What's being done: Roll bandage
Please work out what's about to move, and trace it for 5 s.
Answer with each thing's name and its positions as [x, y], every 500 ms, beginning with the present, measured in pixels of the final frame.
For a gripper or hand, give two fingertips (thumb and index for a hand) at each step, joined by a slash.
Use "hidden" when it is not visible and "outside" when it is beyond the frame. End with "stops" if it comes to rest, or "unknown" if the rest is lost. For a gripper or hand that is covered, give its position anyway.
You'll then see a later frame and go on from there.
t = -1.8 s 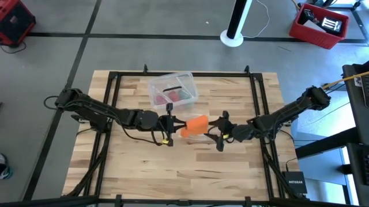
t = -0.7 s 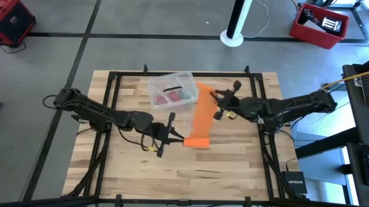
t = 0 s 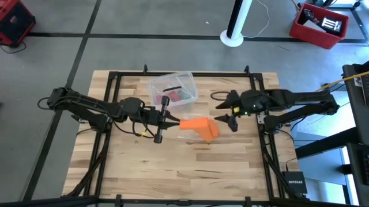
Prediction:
orange bandage: [201, 126] [197, 124] [194, 122] [193, 115] [197, 115] [200, 127] [199, 133] [196, 131] [194, 131] stops
passerby's hand: outside outside outside outside outside outside outside outside outside [82, 45]/[86, 49] [126, 38]/[129, 42]
robot's left gripper: [183, 123]/[183, 123] [184, 118]/[184, 118] [181, 121]/[180, 121] [179, 102]/[179, 102] [181, 97]/[181, 97] [184, 108]/[184, 108] [188, 131]/[188, 131] [188, 138]/[188, 138] [190, 146]/[190, 146] [186, 142]/[186, 142] [186, 142]/[186, 142]
robot's right gripper: [214, 120]/[216, 110] [202, 128]/[204, 117] [199, 121]/[199, 120] [198, 126]/[198, 126] [201, 138]/[201, 138] [204, 134]/[204, 134] [199, 99]/[199, 98] [192, 92]/[192, 92] [187, 118]/[189, 110] [186, 118]/[189, 108] [186, 118]/[189, 107]

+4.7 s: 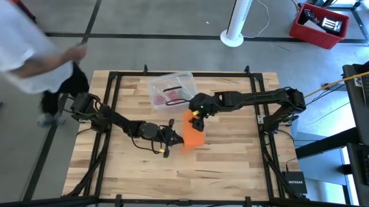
orange bandage: [193, 131] [193, 135] [192, 139] [191, 143] [192, 143] [194, 148] [194, 126] [195, 126] [196, 126] [197, 124] [197, 121]
clear plastic wrapper: [194, 128] [194, 128] [195, 128] [195, 128] [195, 128] [195, 128] [195, 128] [193, 131] [192, 133] [190, 137] [189, 140]
passerby's hand: [82, 45]/[86, 49] [155, 33]/[158, 38] [227, 21]/[229, 26] [299, 9]/[301, 14] outside outside outside outside [242, 37]/[246, 41] [204, 47]/[208, 51] [139, 64]/[144, 67]
robot's left gripper: [186, 142]/[186, 143] [186, 142]/[186, 142] [186, 142]/[186, 142] [187, 140]/[186, 141] [187, 140]/[187, 140] [187, 139]/[187, 140] [185, 146]/[185, 146] [186, 145]/[186, 146] [187, 132]/[187, 132] [188, 125]/[188, 125] [190, 114]/[190, 115]
robot's right gripper: [189, 121]/[192, 110] [188, 121]/[191, 111] [203, 129]/[204, 117] [208, 151]/[208, 138] [198, 152]/[199, 144] [200, 153]/[200, 152] [201, 105]/[201, 105] [200, 109]/[201, 101] [214, 107]/[218, 94] [214, 129]/[214, 116] [202, 132]/[204, 119]

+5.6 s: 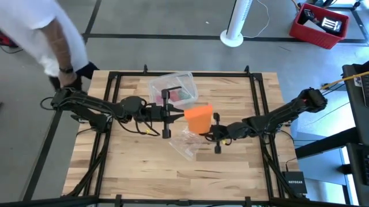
orange bandage: [198, 118] [201, 121] [203, 131] [201, 126] [200, 125] [198, 136] [199, 129] [199, 128] [197, 122] [196, 121] [195, 115]
passerby's hand: [62, 85]/[67, 87] [32, 134]/[27, 139] outside outside outside outside outside outside outside outside outside
robot's left gripper: [188, 112]/[188, 113] [187, 98]/[187, 98] [188, 112]/[188, 112] [190, 137]/[190, 138] [188, 149]/[188, 149] [190, 147]/[190, 147] [192, 130]/[192, 130] [191, 131]/[191, 131] [187, 123]/[187, 124] [187, 119]/[187, 119] [185, 118]/[185, 119]
robot's right gripper: [199, 135]/[199, 134] [205, 149]/[205, 149] [211, 149]/[211, 149] [207, 108]/[207, 108] [204, 97]/[204, 97] [198, 123]/[198, 123] [199, 132]/[199, 129] [200, 135]/[202, 125] [201, 127]/[206, 121] [200, 128]/[205, 122] [196, 116]/[200, 107]

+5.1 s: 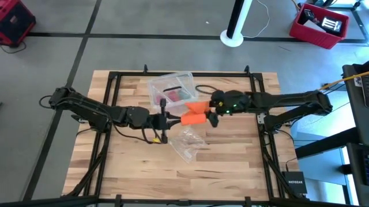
orange bandage: [195, 113] [197, 117] [196, 119] [192, 121] [188, 125] [188, 123] [187, 121] [187, 122] [187, 125] [184, 128] [190, 108]
robot's left gripper: [184, 119]/[184, 120] [184, 122]/[184, 122] [183, 123]/[183, 123] [181, 129]/[181, 129] [178, 110]/[178, 111] [179, 115]/[179, 116] [178, 118]/[178, 118] [178, 118]/[178, 118] [176, 126]/[176, 127] [170, 135]/[170, 136] [174, 103]/[174, 103]
robot's right gripper: [199, 115]/[202, 106] [205, 107]/[207, 100] [211, 118]/[210, 112] [213, 108]/[217, 102] [211, 120]/[213, 108] [199, 122]/[202, 111] [193, 128]/[194, 117] [189, 130]/[189, 119] [192, 114]/[193, 114] [201, 105]/[201, 105] [200, 116]/[200, 116]

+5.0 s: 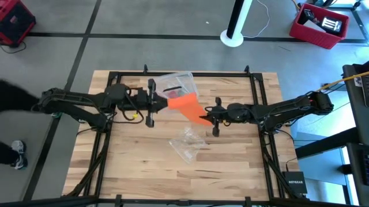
orange bandage: [190, 108] [189, 109] [189, 115] [190, 119] [191, 117] [191, 117] [191, 126] [191, 129] [192, 128] [190, 130] [188, 129]
robot's left gripper: [174, 103]/[174, 103] [171, 99]/[171, 99] [169, 93]/[169, 93] [170, 99]/[170, 99] [178, 116]/[178, 116] [180, 136]/[180, 136] [180, 140]/[180, 140] [181, 137]/[181, 137] [182, 140]/[182, 140] [180, 141]/[180, 141] [184, 136]/[184, 136]
robot's right gripper: [200, 116]/[200, 116] [200, 123]/[200, 123] [201, 141]/[201, 141] [203, 137]/[203, 136] [194, 106]/[194, 106] [193, 89]/[193, 89] [193, 109]/[193, 108] [198, 120]/[200, 115] [195, 117]/[200, 112] [197, 106]/[204, 100] [207, 120]/[210, 112]

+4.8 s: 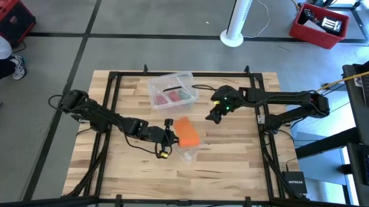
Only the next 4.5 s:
orange bandage: [186, 133] [190, 122] [191, 118] [192, 120] [193, 118] [195, 113] [195, 112] [196, 116] [198, 118] [197, 119]
clear plastic wrapper: [187, 147] [191, 156] [192, 159] stops
robot's left gripper: [181, 141]/[181, 141] [181, 119]/[181, 119] [181, 118]/[181, 118] [181, 117]/[181, 118] [182, 117]/[182, 117] [180, 109]/[180, 109] [180, 96]/[180, 96] [180, 100]/[180, 100] [189, 118]/[189, 118] [191, 131]/[191, 132]
robot's right gripper: [205, 120]/[210, 113] [209, 125]/[210, 114] [206, 128]/[207, 117] [203, 128]/[203, 118] [198, 127]/[198, 124] [199, 132]/[199, 132] [200, 143]/[200, 143] [200, 145]/[200, 144] [198, 120]/[198, 120] [188, 104]/[188, 103]

